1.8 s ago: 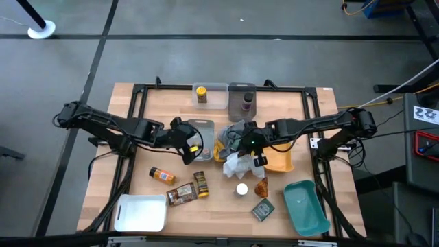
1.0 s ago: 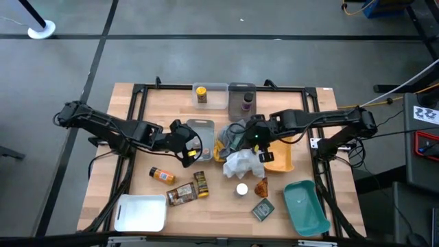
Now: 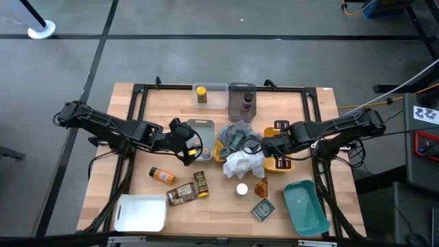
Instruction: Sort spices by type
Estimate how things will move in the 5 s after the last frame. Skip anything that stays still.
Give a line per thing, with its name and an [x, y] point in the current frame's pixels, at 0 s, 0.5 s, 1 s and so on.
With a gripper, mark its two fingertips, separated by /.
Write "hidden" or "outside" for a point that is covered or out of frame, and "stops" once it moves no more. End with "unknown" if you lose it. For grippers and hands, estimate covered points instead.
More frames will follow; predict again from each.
robot's left gripper: [196, 133]/[202, 146] [198, 133]/[204, 146] [198, 134]/[204, 146] [198, 134]/[204, 146] [198, 134]/[204, 146] [219, 131]/[225, 144] [235, 130]/[240, 143] [246, 137]/[253, 150] [237, 138]/[245, 149] [234, 137]/[243, 147] [233, 139]/[241, 149]
robot's right gripper: [275, 147]/[275, 145] [275, 148]/[275, 146] [275, 149]/[275, 147] [275, 149]/[275, 147] [276, 151]/[276, 145] [280, 146]/[280, 140] [288, 140]/[289, 134] [291, 138]/[292, 131] [283, 144]/[283, 137] [280, 145]/[280, 138] [279, 145]/[280, 138]

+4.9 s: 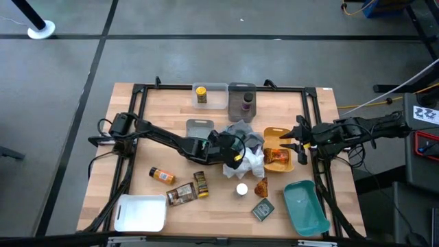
green spice tin: [237, 141] [238, 140] [239, 139] [241, 145] [243, 154] [245, 154] [248, 154] [249, 156] stops
robot's left gripper: [233, 139]/[242, 149] [235, 142]/[238, 146] [240, 140]/[244, 144] [242, 146]/[245, 151] [244, 152]/[246, 157] [244, 153]/[246, 159] [244, 153]/[246, 159] [245, 156]/[246, 162] stops
robot's right gripper: [279, 145]/[279, 138] [279, 145]/[279, 138] [278, 147]/[278, 140] [267, 148]/[268, 141] [259, 152]/[259, 146] [257, 153]/[257, 146] [257, 154]/[257, 144] [254, 161]/[252, 147] [252, 165]/[249, 154] stops

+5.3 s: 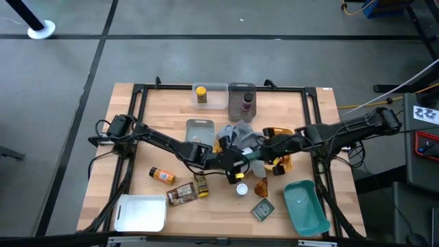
green spice tin: [254, 156] [269, 163] [280, 172] [294, 187] [299, 196] [299, 200] stops
robot's left gripper: [244, 152]/[247, 162] [244, 150]/[246, 161] [243, 146]/[245, 156] [242, 146]/[245, 156] [242, 146]/[245, 156] [242, 146]/[245, 156] [242, 146]/[245, 156] [247, 145]/[250, 155] [251, 152]/[253, 164] [243, 183]/[243, 195] [229, 205]/[230, 217]
robot's right gripper: [258, 160]/[257, 154] [276, 166]/[275, 160] [288, 178]/[287, 172] [305, 189]/[304, 182] [310, 196]/[309, 190] [309, 199]/[307, 193] [308, 202]/[306, 192] [312, 201]/[310, 191] stops

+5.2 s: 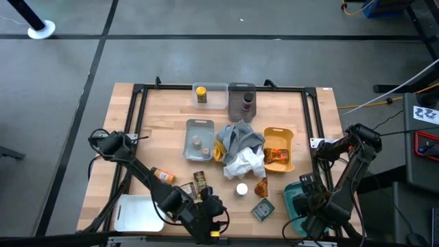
robot's left gripper: [227, 209]/[229, 220] [232, 199]/[235, 210] [235, 191]/[238, 201] [236, 188]/[240, 197] [240, 188]/[244, 198] [241, 187]/[245, 197] [244, 185]/[248, 195] stops
robot's right gripper: [311, 200]/[307, 190] [309, 199]/[305, 189] [309, 199]/[305, 189] [309, 199]/[305, 189] [309, 200]/[305, 189] [299, 197]/[296, 187] [282, 200]/[280, 190] [266, 190]/[265, 180] [257, 180]/[256, 171] [252, 186]/[252, 177] [252, 187]/[251, 177]

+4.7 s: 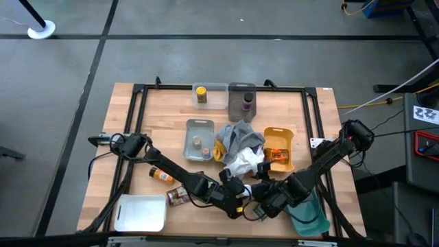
white-capped spice jar: [246, 191] [246, 191] [246, 192] [244, 192] [243, 191] [242, 190] [234, 190] [204, 192] [164, 202] [155, 209] [156, 213]
robot's left gripper: [245, 184]/[248, 194] [246, 183]/[250, 193] [248, 183]/[251, 193] [248, 182]/[253, 194] [246, 180]/[251, 193] [242, 181]/[246, 192] [240, 186]/[243, 194] [203, 188]/[206, 197] [161, 199]/[166, 207] [151, 202]/[158, 207] [155, 205]/[162, 211]

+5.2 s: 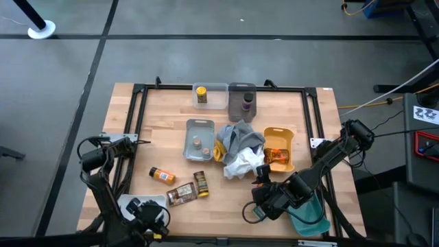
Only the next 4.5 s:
small amber-brown spice bottle: [261, 188] [261, 188] [261, 188] [263, 188] [263, 188] [263, 188] [263, 188] [263, 187] [267, 184] [274, 180]
robot's left gripper: [156, 207]/[163, 215] [155, 208]/[163, 216] [153, 205]/[161, 214] [178, 199]/[183, 210] [194, 186]/[199, 196] [198, 179]/[203, 189] stops
robot's right gripper: [255, 194]/[253, 184] [255, 194]/[253, 184] [256, 196]/[253, 186] [261, 196]/[258, 185] [274, 203]/[272, 192] [270, 201]/[273, 190] [266, 188]/[272, 180] [264, 189]/[269, 182] [266, 184]/[267, 183] [274, 176]/[274, 176]

